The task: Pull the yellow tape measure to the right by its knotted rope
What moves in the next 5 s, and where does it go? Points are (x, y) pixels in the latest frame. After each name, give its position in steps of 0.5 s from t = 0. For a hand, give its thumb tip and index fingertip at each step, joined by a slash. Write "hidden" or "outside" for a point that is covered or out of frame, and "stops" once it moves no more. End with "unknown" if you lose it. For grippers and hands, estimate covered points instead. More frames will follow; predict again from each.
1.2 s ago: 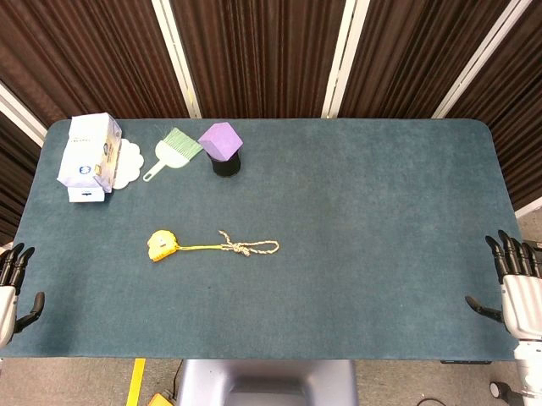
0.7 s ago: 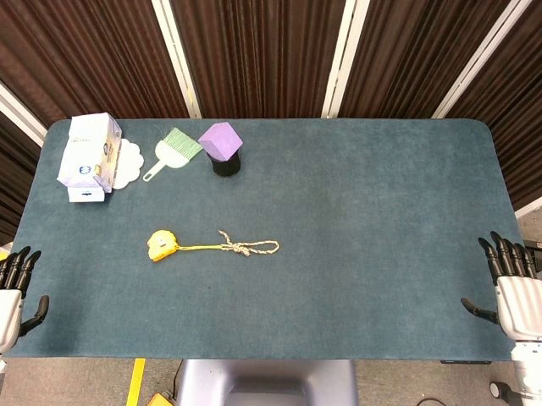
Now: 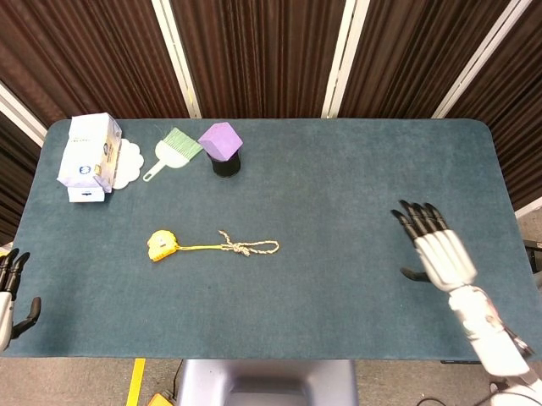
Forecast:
yellow tape measure: (163, 245) (163, 245) (163, 245) (163, 245) (163, 245) (163, 245) (163, 245) (163, 245) (171, 246) (203, 248) (263, 248)
knotted beige rope: (247, 246) (247, 246) (247, 246) (247, 246) (247, 246) (247, 246) (248, 247) (249, 250) (258, 250) (292, 245) (352, 236)
left robot hand: (37, 299)/(29, 253) (25, 299)/(14, 254) (20, 299)/(7, 254) (19, 299)/(4, 254) (12, 301)/(0, 256) (10, 301)/(0, 256) (8, 302)/(0, 257) stops
right robot hand: (401, 270)/(392, 211) (333, 258)/(314, 209) (296, 256)/(280, 222) (282, 260)/(268, 234) (279, 259)/(269, 241) (278, 260)/(270, 246) (278, 259)/(273, 250) (279, 258)/(276, 252) (289, 256)/(286, 252) (326, 249)/(321, 244) (388, 238)/(384, 232)

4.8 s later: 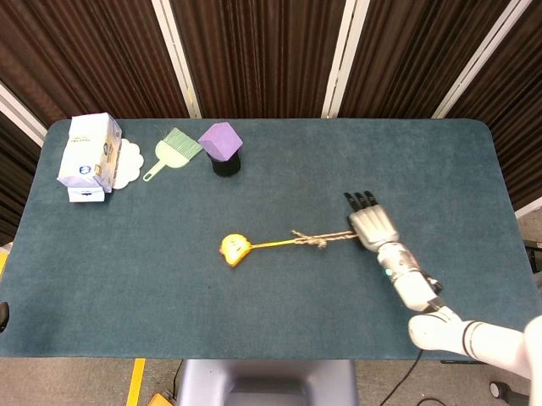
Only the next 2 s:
yellow tape measure: (235, 249) (303, 247) (346, 246) (358, 246) (358, 246)
knotted beige rope: (324, 239) (393, 233) (436, 235) (446, 243) (447, 250)
right robot hand: (361, 241)/(356, 235) (429, 233)/(427, 227) (470, 232)/(470, 226) (446, 237)/(445, 209) (401, 241)/(396, 184)

